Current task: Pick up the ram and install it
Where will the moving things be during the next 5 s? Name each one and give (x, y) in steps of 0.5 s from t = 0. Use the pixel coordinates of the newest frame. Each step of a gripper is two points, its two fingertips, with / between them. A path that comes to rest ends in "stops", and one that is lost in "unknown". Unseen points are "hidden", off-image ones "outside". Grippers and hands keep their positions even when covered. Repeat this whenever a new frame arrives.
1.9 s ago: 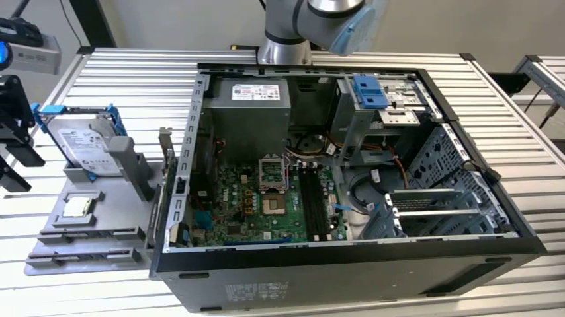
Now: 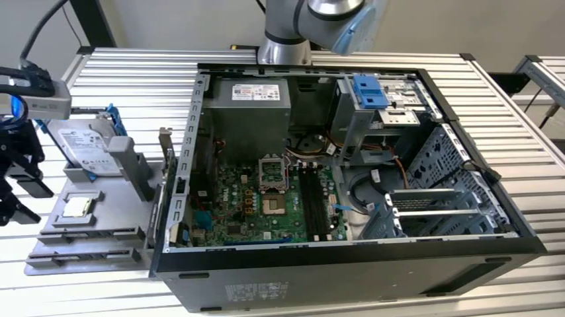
black two-finger gripper: (51, 195)/(38, 221) (53, 197)/(40, 223) (55, 200)/(43, 225) (57, 202)/(45, 228) (60, 205)/(48, 230) (62, 208)/(50, 233) (64, 212)/(53, 237) (67, 217)/(57, 241) (70, 221)/(59, 246) (71, 225)/(62, 250) (73, 229)/(64, 253)

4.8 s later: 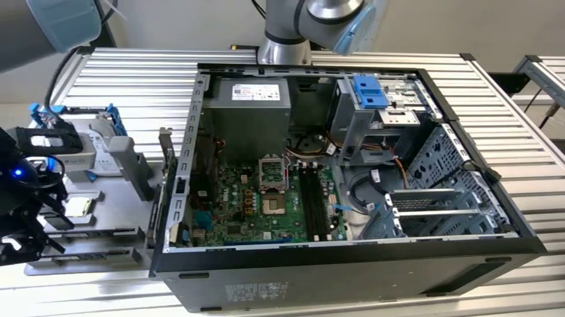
black two-finger gripper: (72, 227)/(64, 252) (74, 232)/(65, 256) (76, 236)/(67, 260) (77, 239)/(69, 263) (79, 242)/(71, 266) (81, 244)/(73, 267) (82, 244)/(75, 267) (83, 244)/(75, 267) (82, 246)/(76, 264) (81, 247)/(76, 262) (81, 249)/(77, 259)

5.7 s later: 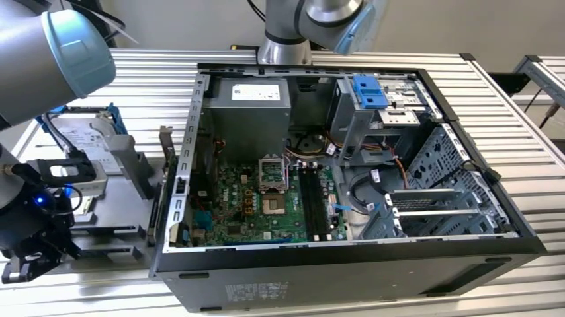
RAM stick: (80, 254) (77, 251) (73, 249) (62, 242) (54, 236) (53, 235) (49, 231) (43, 224) (37, 216) (31, 209) (21, 199)
black two-finger gripper: (79, 251)/(78, 255) (76, 248)/(74, 253) (72, 246)/(71, 250) (64, 238)/(62, 243) (57, 233)/(55, 239) (57, 233)/(54, 238) (51, 228)/(48, 233) (42, 221)/(39, 226) (33, 213)/(30, 218) (24, 206)/(21, 211) (12, 194)/(10, 200)

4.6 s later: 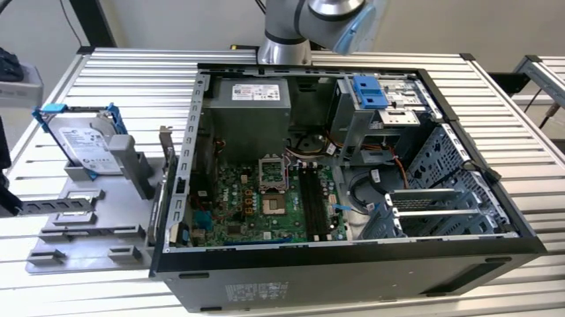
RAM stick: (30, 208) (19, 196) (8, 186) (2, 172) (0, 156) (0, 155) (0, 155) (13, 154) (30, 154) (53, 153) (76, 153)
black two-finger gripper: (22, 204)/(19, 210) (10, 192)/(7, 197) outside outside outside outside outside outside (17, 151)/(14, 157) (42, 150)/(39, 157) (68, 150)/(64, 156)

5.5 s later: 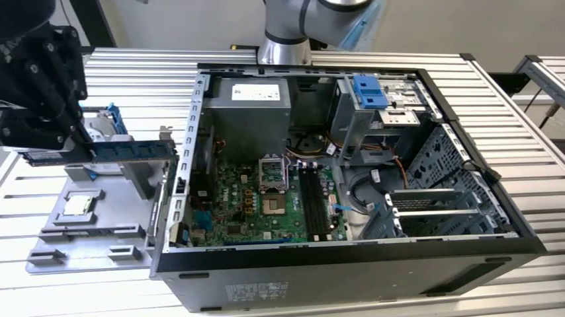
RAM stick: (99, 152) (124, 152) (150, 151) (175, 150) (200, 150) (225, 149) (250, 148) (275, 147) (282, 148) (290, 148) (298, 149)
black two-finger gripper: (93, 149)/(89, 155) (119, 148)/(115, 154) (144, 148)/(141, 154) (170, 147)/(168, 153) (195, 146)/(193, 152) (221, 145)/(219, 151) (246, 144)/(244, 151) (271, 143)/(270, 150) (280, 143)/(279, 150) (289, 144)/(289, 151) (298, 144)/(298, 151)

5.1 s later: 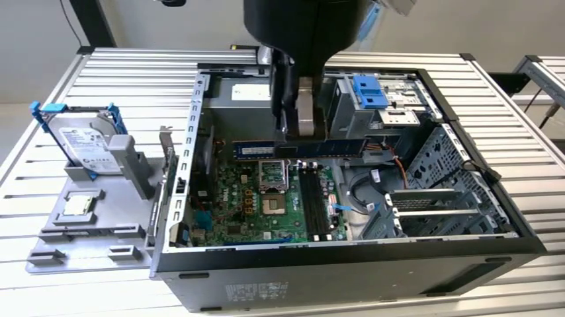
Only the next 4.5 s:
RAM stick: (299, 149) (321, 148) (337, 147) (345, 146) (341, 142) (337, 136) (334, 129) (332, 121) stops
black two-finger gripper: (299, 144)/(300, 151) (321, 143)/(322, 150) (337, 142)/(339, 149) (345, 142)/(347, 148) (343, 138)/(345, 144) (339, 131)/(341, 137) (335, 124)/(337, 130) (332, 118)/(334, 123) stops

